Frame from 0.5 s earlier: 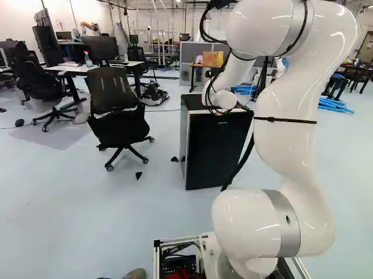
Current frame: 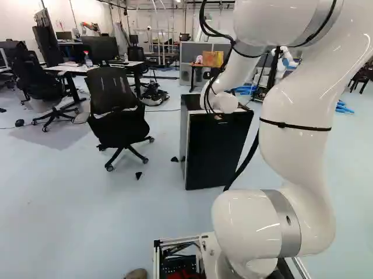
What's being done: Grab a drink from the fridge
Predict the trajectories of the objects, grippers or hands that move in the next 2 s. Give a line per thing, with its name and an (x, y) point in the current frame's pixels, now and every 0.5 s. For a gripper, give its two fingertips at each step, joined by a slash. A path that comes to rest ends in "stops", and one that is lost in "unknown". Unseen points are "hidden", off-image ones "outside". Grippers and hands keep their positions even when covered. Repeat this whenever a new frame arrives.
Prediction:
robot's right gripper: (205, 92)/(213, 92) (202, 99)/(211, 99) (200, 108)/(209, 108) (200, 118)/(209, 117) (200, 124)/(209, 124)

